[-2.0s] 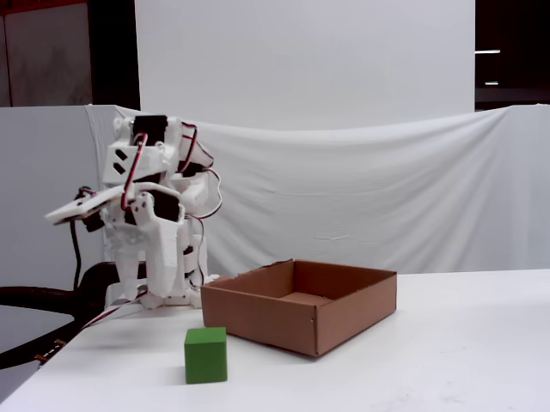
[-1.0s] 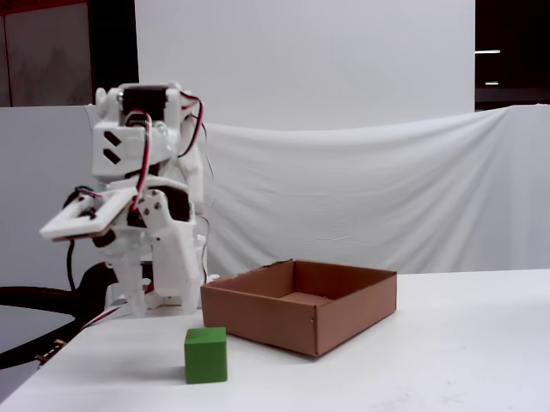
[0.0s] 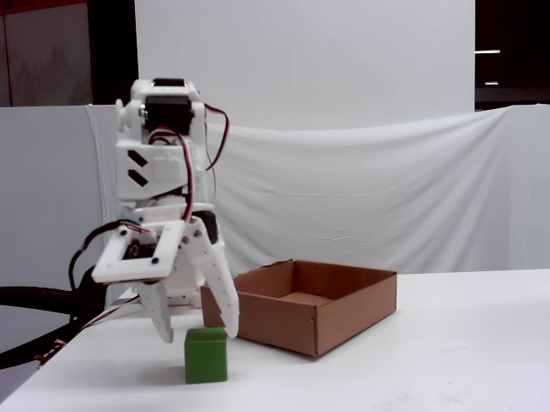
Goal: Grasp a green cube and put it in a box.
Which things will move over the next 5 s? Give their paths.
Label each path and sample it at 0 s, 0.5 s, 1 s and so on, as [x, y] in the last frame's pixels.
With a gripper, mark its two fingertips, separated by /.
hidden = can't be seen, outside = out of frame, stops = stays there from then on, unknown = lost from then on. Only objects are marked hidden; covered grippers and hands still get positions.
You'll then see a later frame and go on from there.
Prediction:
green cube: [206, 355] [206, 355] [207, 355] [214, 349] [247, 317] [280, 285] [310, 267] [322, 298] [326, 304] stops
white robot gripper: [168, 342]/[232, 336] [176, 347]/[240, 342] [180, 353]/[241, 348] [190, 350]/[241, 345] [224, 321]/[271, 313] [258, 292]/[300, 281] [289, 275]/[326, 261] [303, 303]/[335, 286] [307, 305]/[339, 287] [299, 285]/[337, 273] [142, 295]/[174, 294]

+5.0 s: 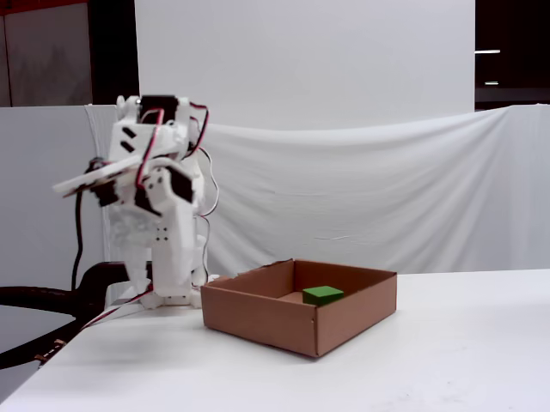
white robot gripper: [142, 295]/[174, 294] [138, 324]/[172, 318] [140, 318]/[172, 312] stops

